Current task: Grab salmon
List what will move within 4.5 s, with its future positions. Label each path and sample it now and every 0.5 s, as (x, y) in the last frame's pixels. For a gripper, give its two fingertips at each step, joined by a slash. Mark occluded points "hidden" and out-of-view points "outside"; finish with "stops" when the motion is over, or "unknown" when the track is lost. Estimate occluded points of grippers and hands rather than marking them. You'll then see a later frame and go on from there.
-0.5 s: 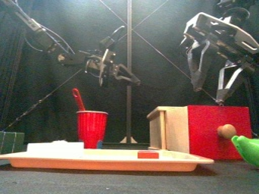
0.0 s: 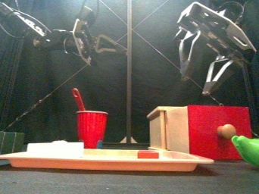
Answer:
left gripper: (127, 54)/(127, 51) (107, 48)/(108, 45) (88, 43)/(88, 40) (68, 38)/(69, 34) stops
right gripper: (184, 80)/(205, 95) (170, 94)/(194, 107) (156, 109)/(183, 119) (142, 124)/(171, 130) (138, 152)/(170, 157) (133, 155)/(167, 159) (133, 156)/(167, 159) (134, 157)/(167, 159) (141, 158)/(164, 158) (144, 158)/(163, 157)

